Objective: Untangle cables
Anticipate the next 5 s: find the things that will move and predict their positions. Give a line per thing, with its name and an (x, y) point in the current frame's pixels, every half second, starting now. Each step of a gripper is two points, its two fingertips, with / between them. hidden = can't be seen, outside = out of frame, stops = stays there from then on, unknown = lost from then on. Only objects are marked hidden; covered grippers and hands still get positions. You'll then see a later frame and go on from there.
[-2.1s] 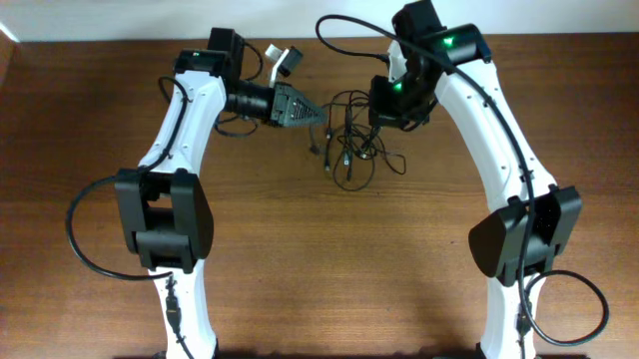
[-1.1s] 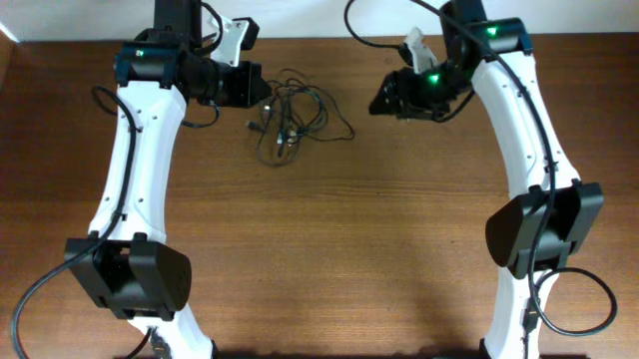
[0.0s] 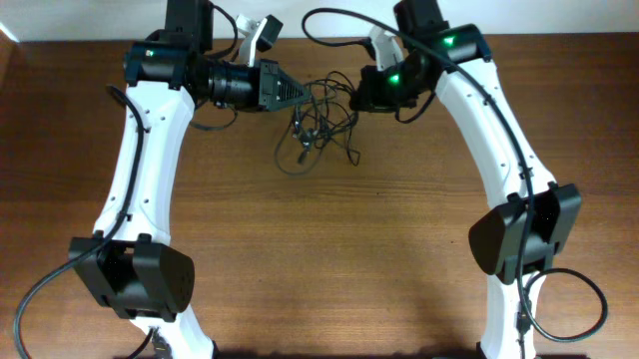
tangled black cables: (318, 123) (345, 146) (304, 145) (304, 141) (315, 137) (325, 134) (335, 130) (349, 138) (364, 149) (378, 160) (377, 159)
robot's left gripper: (306, 93)/(306, 93) (279, 109)/(279, 109) (256, 107)/(256, 107) (277, 100)/(277, 100) (306, 105)/(306, 105) (292, 94)/(292, 94) (235, 98)/(235, 98) (207, 95)/(207, 95) (182, 103)/(211, 99) (311, 109)/(332, 111) (379, 135)/(379, 135)
robot's right gripper: (355, 104)/(355, 104) (378, 116)/(378, 116) (416, 115)/(441, 117) (356, 111)/(381, 116) (333, 108)/(355, 104) (349, 106)/(351, 106) (373, 103)/(373, 103) (458, 99)/(458, 99) (440, 135)/(440, 135) (421, 135)/(421, 135) (422, 135)/(422, 135)

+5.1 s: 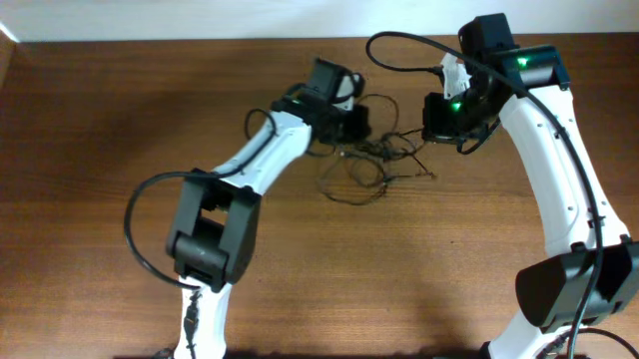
tangled black cables: (375, 159) (340, 144) (322, 136) (326, 129) (317, 125) (305, 126) (323, 154) (327, 163) (330, 173) stops
robot's left gripper: (369, 130)/(370, 130) (288, 100)/(288, 100) (309, 105)/(309, 105) (323, 83)/(323, 83) (303, 46)/(303, 46) (259, 64)/(259, 64) (304, 132)/(326, 128) (303, 162)/(335, 177) (304, 155)/(330, 165) (289, 131)/(316, 134) (293, 139)/(314, 140)
robot's right gripper: (428, 136)/(428, 136) (461, 127)/(474, 131) (352, 116)/(373, 120) (332, 117)/(345, 122) (375, 111)/(375, 111) (408, 125)/(416, 129) (436, 115)/(450, 122) (437, 120)/(459, 129) (425, 123)/(452, 132) stops

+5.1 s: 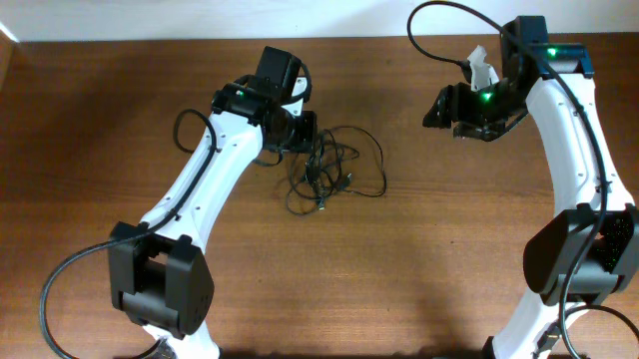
tangled black cables: (329, 171) (329, 171) (329, 171) (329, 172) (334, 154) (339, 153) (320, 141) (304, 128) (304, 114) (305, 103) (306, 96)
robot's left gripper: (296, 140)/(312, 140) (290, 143)/(307, 143) (310, 151)/(326, 157) (313, 168)/(320, 173) (322, 143)/(323, 143) (336, 123)/(336, 123) (316, 101)/(316, 101) (316, 74)/(316, 74) (312, 68)/(312, 68) (312, 41)/(312, 41) (317, 38)/(317, 38)
robot's right gripper: (426, 122)/(453, 131) (426, 122)/(453, 131) (426, 123)/(453, 132) (426, 124)/(453, 133) (417, 125)/(444, 133) (345, 131)/(372, 131) (334, 116)/(361, 118) (328, 128)/(341, 131) (366, 107)/(378, 115) (333, 82)/(344, 93) (334, 91)/(334, 91)

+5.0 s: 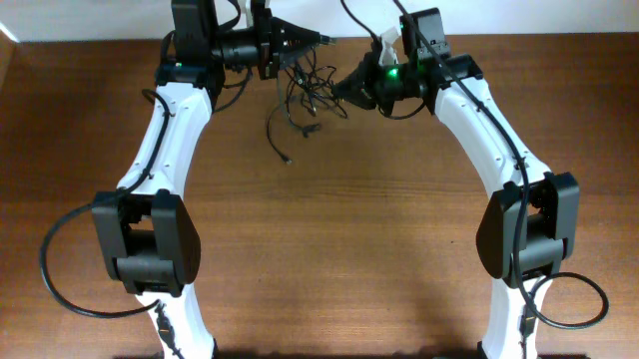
tangled black cables: (306, 96) (336, 117) (354, 140) (365, 155) (355, 148) (342, 123) (333, 122) (324, 121) (321, 119) (327, 114) (332, 109)
robot's left gripper: (317, 38)/(317, 38) (279, 104)/(279, 103) (240, 128)/(268, 125) (354, 135)/(371, 141) (346, 132)/(346, 132) (300, 80)/(300, 80) (237, 73)/(237, 73) (287, 62)/(287, 62) (301, 46)/(301, 46) (271, 65)/(271, 65) (198, 96)/(198, 96)
robot's right gripper: (334, 91)/(334, 91) (387, 118)/(387, 118) (402, 138)/(402, 138) (393, 150)/(393, 150) (405, 147)/(405, 147) (422, 141)/(422, 141) (453, 135)/(463, 140) (375, 103)/(395, 108) (338, 98)/(357, 103) (389, 114)/(389, 114) (478, 100)/(478, 100)

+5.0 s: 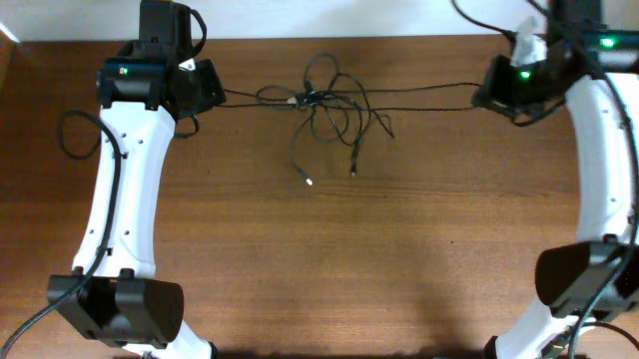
tangled black cables: (332, 109) (340, 127) (345, 146) (353, 146) (360, 146) (362, 146) (363, 146) (369, 152) (362, 139) (357, 130) (358, 132)
robot's left gripper: (198, 96)/(198, 96) (182, 96)/(182, 96) (196, 97)/(196, 97) (236, 131)/(264, 130) (307, 119)/(322, 121) (329, 137)/(339, 138) (332, 140)/(341, 140) (346, 153)/(346, 153) (358, 123)/(358, 123) (343, 104)/(343, 104) (343, 104)/(343, 104)
robot's right gripper: (478, 100)/(478, 100) (509, 124)/(509, 124) (502, 127)/(502, 127) (420, 136)/(451, 139) (443, 125)/(482, 131) (443, 125)/(483, 131) (443, 124)/(483, 130) (443, 126)/(483, 132) (395, 107)/(427, 111) (357, 102)/(380, 101) (342, 101)/(364, 101)

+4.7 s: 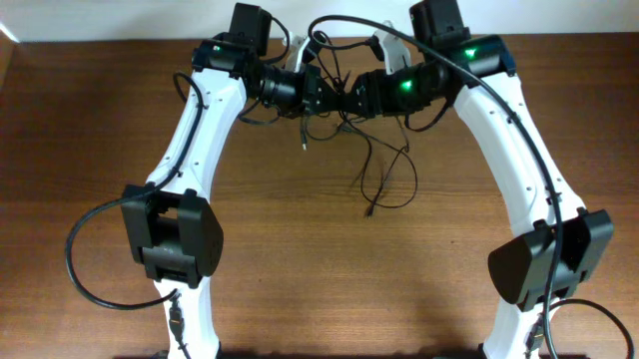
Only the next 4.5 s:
tangled black cables: (358, 132) (357, 133) (361, 129) (350, 137) (399, 152) (376, 154) (360, 166) (361, 167) (359, 164) (356, 158)
robot's left gripper: (344, 104)/(344, 104) (342, 103)/(342, 103) (334, 107)/(334, 107) (280, 114)/(284, 114) (258, 108)/(262, 108) (254, 96)/(265, 94) (334, 88)/(340, 91) (322, 114)/(332, 124) (319, 109)/(327, 124) (345, 111)/(345, 111)
robot's right gripper: (344, 106)/(366, 105) (346, 98)/(357, 98) (367, 103)/(367, 103) (421, 118)/(421, 118) (458, 127)/(458, 127) (388, 95)/(388, 95) stops

